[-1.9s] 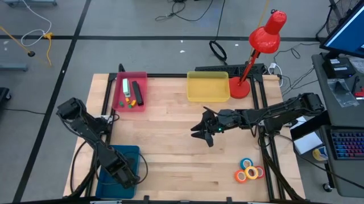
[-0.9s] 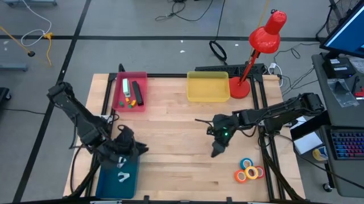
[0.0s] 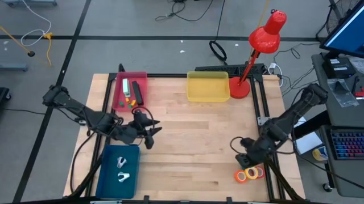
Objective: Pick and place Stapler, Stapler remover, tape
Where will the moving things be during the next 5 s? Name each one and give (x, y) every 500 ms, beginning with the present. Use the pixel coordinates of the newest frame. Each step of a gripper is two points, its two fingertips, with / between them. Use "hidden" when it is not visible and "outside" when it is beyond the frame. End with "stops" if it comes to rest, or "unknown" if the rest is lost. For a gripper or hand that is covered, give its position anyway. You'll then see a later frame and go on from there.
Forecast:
yellow tape roll: (251, 173) (251, 173) (251, 173) (251, 173) (251, 173) (251, 173) hidden hidden (222, 146) (210, 132) (200, 131)
robot's left gripper: (160, 122)/(163, 127) (161, 116)/(164, 121) (161, 114)/(164, 120) (161, 114)/(164, 120) (161, 114)/(164, 120) (161, 114)/(164, 120) (161, 114)/(164, 120) (161, 114)/(164, 120) (171, 125)/(172, 131) (187, 140)/(187, 145) (192, 134)/(192, 139)
robot's right gripper: (244, 169)/(250, 167) (254, 173)/(260, 172) (252, 168)/(258, 167) (254, 169)/(259, 168) (254, 171)/(260, 169) (254, 172)/(259, 171) (254, 171)/(258, 170) (256, 169)/(257, 168) (231, 148)/(232, 148) (209, 128)/(209, 127) (200, 128)/(200, 127)

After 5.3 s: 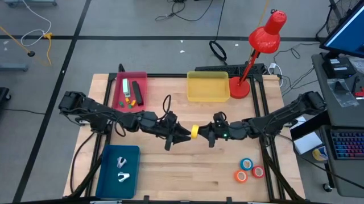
yellow tape roll: (195, 132) (192, 127) (190, 121) (188, 116) hidden hidden hidden hidden hidden (201, 96) (201, 96)
robot's left gripper: (192, 134)/(192, 138) (192, 133)/(192, 137) (192, 133)/(192, 134) (189, 120)/(190, 121) (193, 93)/(193, 94) (201, 88)/(201, 89) (196, 92)/(197, 93) (196, 93)/(197, 94) (196, 93)/(198, 95) (197, 93)/(200, 97) (198, 89)/(201, 94)
robot's right gripper: (195, 129)/(195, 128) (191, 129)/(191, 129) (192, 133)/(192, 131) (195, 144)/(195, 142) (195, 144)/(195, 142) (202, 148)/(202, 148) (204, 148)/(204, 148) (203, 148)/(203, 148) (203, 148)/(203, 148) (203, 149)/(203, 148) (219, 158)/(219, 158)

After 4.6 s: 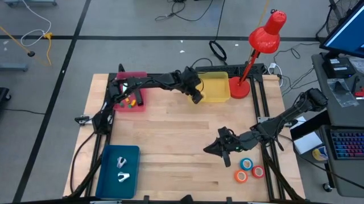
blue tape roll: (246, 164) (246, 164) (246, 164) (246, 164) (246, 164) (246, 164) (246, 164) hidden (244, 163) (239, 159) (233, 152)
robot's left gripper: (198, 92)/(201, 96) (199, 90)/(202, 96) (202, 112)/(203, 119) (204, 119)/(204, 127) (204, 120)/(204, 128) (204, 122)/(204, 130) stops
robot's right gripper: (204, 150)/(204, 150) (225, 159)/(225, 159) (246, 169)/(246, 169) (249, 165)/(250, 164) (250, 163)/(251, 162) (248, 163)/(255, 162) (251, 165)/(257, 163) (247, 167)/(253, 166) (249, 163)/(256, 162) (249, 163)/(253, 163) (234, 151)/(235, 151)

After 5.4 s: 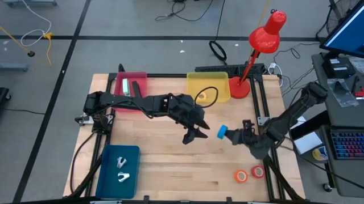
blue tape roll: (222, 132) (218, 126) (216, 125) (216, 126) (213, 124) (209, 122) (202, 105) (198, 84) (198, 79) (196, 83) (196, 86)
robot's left gripper: (209, 129)/(208, 137) (211, 128)/(210, 136) (209, 128)/(208, 135) (209, 125)/(209, 132) (211, 123)/(211, 131) (210, 126)/(210, 127) (199, 117)/(199, 118) (202, 77)/(203, 78) (200, 85)/(201, 86) (199, 84)/(201, 85) (197, 86)/(198, 87)
robot's right gripper: (222, 131)/(222, 131) (215, 121)/(216, 120) (214, 122)/(215, 122) (214, 122)/(215, 122) (209, 122)/(210, 122) (208, 122)/(208, 121) (207, 125)/(208, 124) (206, 122)/(208, 121) stops

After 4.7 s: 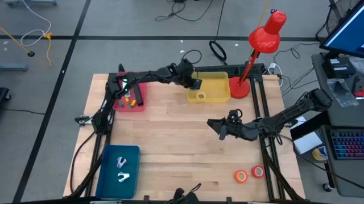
robot's left gripper: (197, 86)/(198, 86) (197, 87)/(198, 87) (197, 88)/(201, 89) (201, 89)/(204, 92) (206, 101)/(206, 107) (205, 111)/(205, 117) (205, 117)/(203, 123) (205, 118)/(203, 125) (205, 127)/(204, 134) (183, 121)/(183, 128) (170, 121)/(169, 127)
robot's right gripper: (207, 121)/(208, 120) (207, 121)/(208, 120) (207, 125)/(208, 123) (216, 150)/(215, 148) (235, 177)/(236, 178) (241, 177)/(241, 177) (245, 171)/(246, 171) (251, 173)/(251, 173) (249, 173)/(249, 173) (247, 173)/(247, 173) (246, 172)/(246, 172)

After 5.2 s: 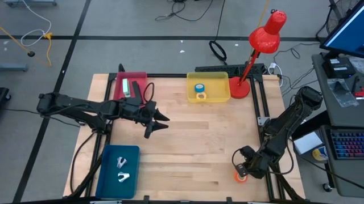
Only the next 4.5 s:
orange tape roll: (241, 176) (241, 176) (241, 176) (240, 177) (240, 177) (240, 178) (240, 178) (241, 179) (239, 184) (238, 185)
robot's right gripper: (245, 172)/(246, 172) (244, 173)/(248, 171) (241, 176)/(245, 174) (242, 174)/(246, 172) (242, 174)/(247, 173) (242, 174)/(247, 172) (238, 171)/(243, 169) (241, 173)/(245, 170) (238, 172)/(241, 169) (244, 180)/(247, 177)

